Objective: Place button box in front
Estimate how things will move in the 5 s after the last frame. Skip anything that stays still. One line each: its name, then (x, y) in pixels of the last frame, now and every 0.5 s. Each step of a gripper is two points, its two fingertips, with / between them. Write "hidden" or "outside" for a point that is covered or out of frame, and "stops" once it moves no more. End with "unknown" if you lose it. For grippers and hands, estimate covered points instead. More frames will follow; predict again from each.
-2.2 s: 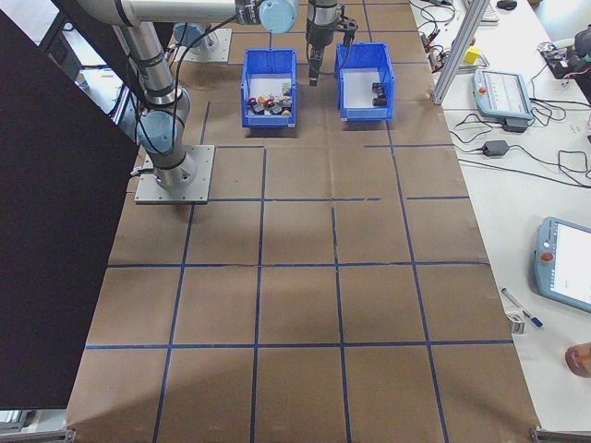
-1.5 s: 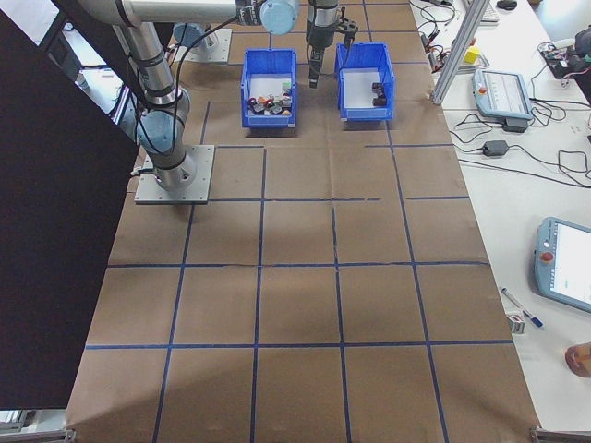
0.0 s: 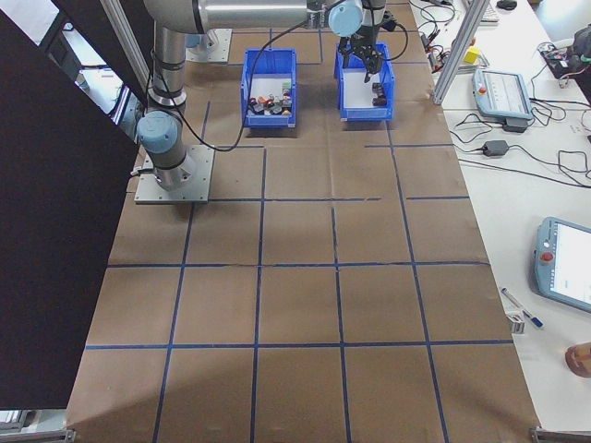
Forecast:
blue bin with coloured buttons: (269, 88) (269, 88) (269, 88) (269, 88) (269, 88) (270, 88) (271, 88) (275, 88) (294, 83) (315, 79) (339, 81)
blue bin with black parts: (365, 81) (365, 81) (365, 81) (365, 81) (365, 81) (372, 81) (381, 81) (389, 83) (395, 109) (397, 132) (385, 142)
robot's left gripper: outside/(299, 7) (267, 16)/(276, 27) (241, 33)/(258, 42) (233, 53)/(253, 58) (233, 63)/(253, 66) (235, 74)/(254, 77) (248, 80)/(250, 80) (254, 79)/(254, 79) (267, 72)/(267, 72) (294, 62)/(294, 62) (330, 65)/(330, 65)
robot's right gripper: (345, 69)/(365, 82) (356, 56)/(380, 61) (345, 49)/(368, 52) (335, 56)/(357, 59) (334, 72)/(349, 73) (340, 74)/(342, 74) (349, 64)/(350, 64) (365, 71)/(366, 71) (381, 92)/(382, 92) (363, 117)/(364, 117) (341, 134)/(342, 134)

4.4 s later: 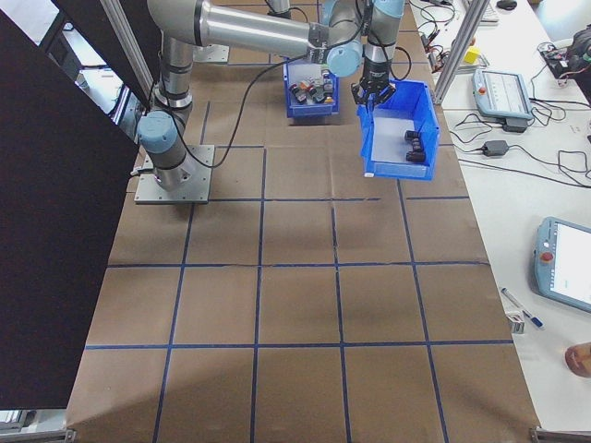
blue bin with coloured buttons: (310, 78) (335, 80) (359, 82) (371, 84) (371, 86) stops
blue bin with black parts: (399, 130) (387, 140) (376, 150) (370, 155) (368, 154) (365, 154) (341, 150) (316, 146) (302, 130) (291, 112) (285, 103)
robot's left gripper: (287, 64)/(287, 64) (324, 62)/(324, 62) (343, 76)/(343, 76) (343, 79)/(343, 79) (342, 81)/(347, 80) (334, 78)/(355, 76) (330, 64)/(352, 62) (322, 34)/(340, 39) outside/(330, 9) outside outside
robot's right gripper: (368, 113)/(369, 113) (344, 131)/(345, 131) (338, 140)/(339, 140) (338, 143)/(339, 143) (338, 143)/(339, 143) (334, 142)/(335, 142) (312, 140)/(314, 139) (286, 134)/(287, 134) (277, 118)/(278, 118) (267, 100)/(269, 100) (260, 87)/(262, 87)

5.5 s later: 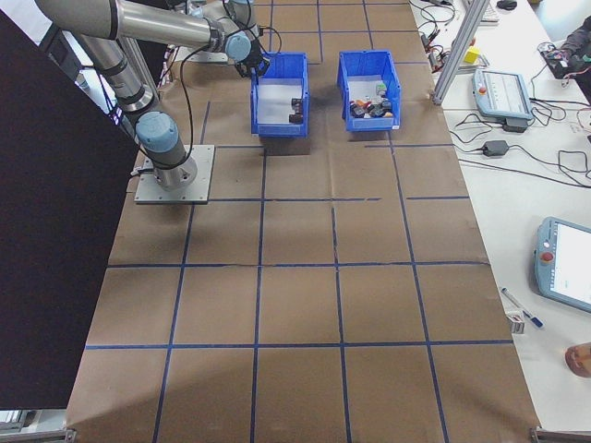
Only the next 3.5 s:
robot's right gripper: (247, 84)/(266, 83) (245, 83)/(267, 82) (248, 71)/(271, 69) (270, 64)/(293, 67) (298, 78)/(315, 89) (314, 74)/(319, 91) (322, 73)/(323, 91) (322, 73)/(322, 92)

